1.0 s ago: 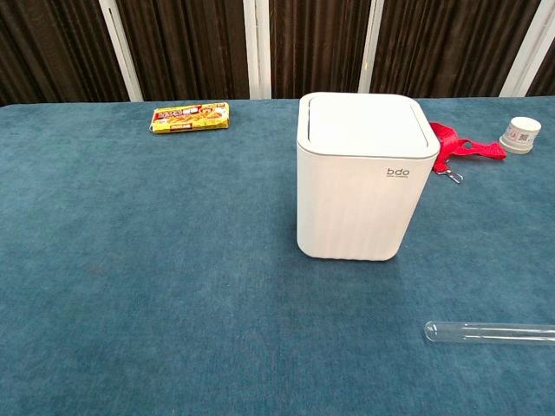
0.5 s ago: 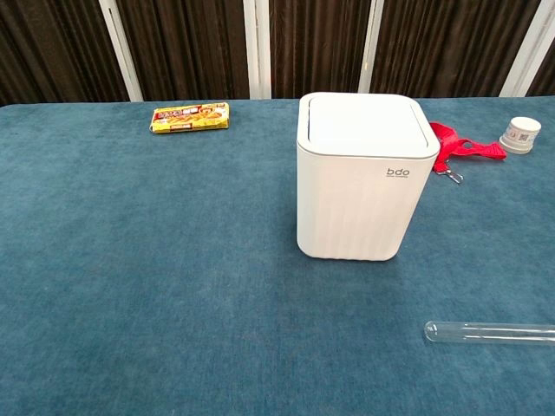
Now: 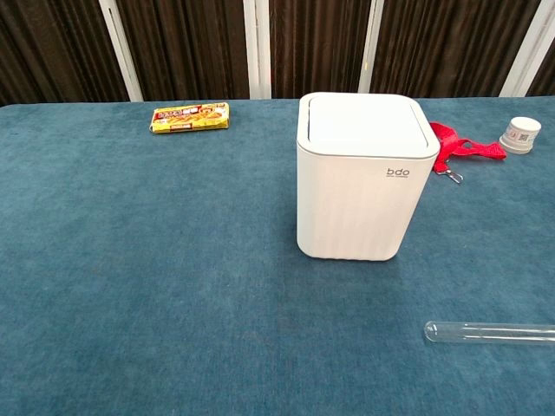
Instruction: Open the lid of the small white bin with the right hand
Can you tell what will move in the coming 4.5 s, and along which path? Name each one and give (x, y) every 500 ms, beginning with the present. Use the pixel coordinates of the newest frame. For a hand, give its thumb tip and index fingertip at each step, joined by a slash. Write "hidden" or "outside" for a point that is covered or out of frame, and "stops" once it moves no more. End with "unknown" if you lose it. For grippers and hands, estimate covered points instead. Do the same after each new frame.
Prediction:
small white bin with hinged lid: (362, 172) (362, 172) (362, 172) (362, 172) (361, 172) (360, 172) (357, 172) (357, 172) (359, 146) (359, 146)
right robot hand: outside outside outside (536, 118)/(460, 88) (504, 132)/(429, 103) (474, 155)/(401, 128) (456, 164)/(385, 140) (465, 140)/(398, 117) outside outside

